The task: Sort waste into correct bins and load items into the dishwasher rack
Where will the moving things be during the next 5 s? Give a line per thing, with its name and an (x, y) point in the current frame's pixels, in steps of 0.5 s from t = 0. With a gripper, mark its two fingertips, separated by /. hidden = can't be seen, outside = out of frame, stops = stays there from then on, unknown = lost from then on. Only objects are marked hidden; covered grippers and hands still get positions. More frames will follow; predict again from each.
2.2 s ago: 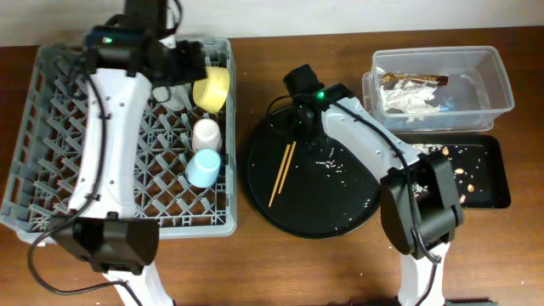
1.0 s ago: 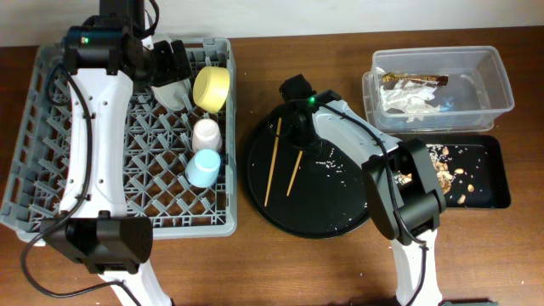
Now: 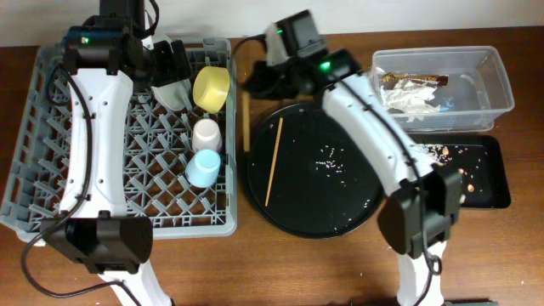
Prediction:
wooden chopstick: (246, 103) (183, 145) (174, 174) (174, 174) (174, 174) (174, 174) (176, 175) (183, 177) stops
wooden chopstick: (274, 162) (274, 162) (274, 162) (274, 162) (272, 156) (233, 139) (163, 141) (171, 163) stops
robot's left gripper: (142, 81)/(185, 66) (136, 82)/(179, 66) (140, 86)/(183, 71) (47, 83)/(103, 57) (46, 104)/(94, 70) stops
robot's right gripper: (245, 87)/(245, 87) (165, 114)/(184, 116) (219, 92)/(238, 97) (264, 128)/(282, 129) (279, 150)/(280, 150) (229, 80)/(229, 80) (148, 124)/(157, 124) (188, 98)/(209, 94) (319, 89)/(366, 59) (383, 48)/(444, 41) (419, 87)/(479, 92)

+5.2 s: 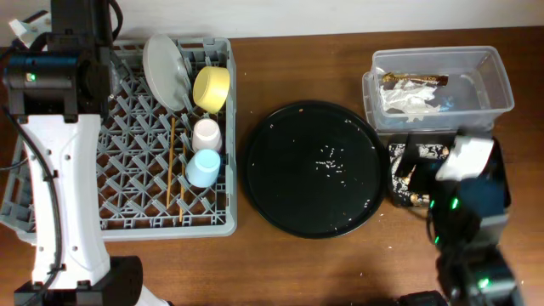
robot's left gripper: (51, 104)/(97, 70) (51, 104)/(97, 70) (51, 103)/(97, 70) (51, 103)/(97, 70) (74, 61)/(121, 31) (115, 12)/(167, 6) (136, 40)/(186, 54) (120, 149)/(169, 154) (127, 188)/(173, 189) (125, 193)/(172, 193) (125, 193)/(172, 193)
robot's right gripper: (410, 135)/(463, 142) (391, 185)/(435, 189) (387, 187)/(431, 188) stops

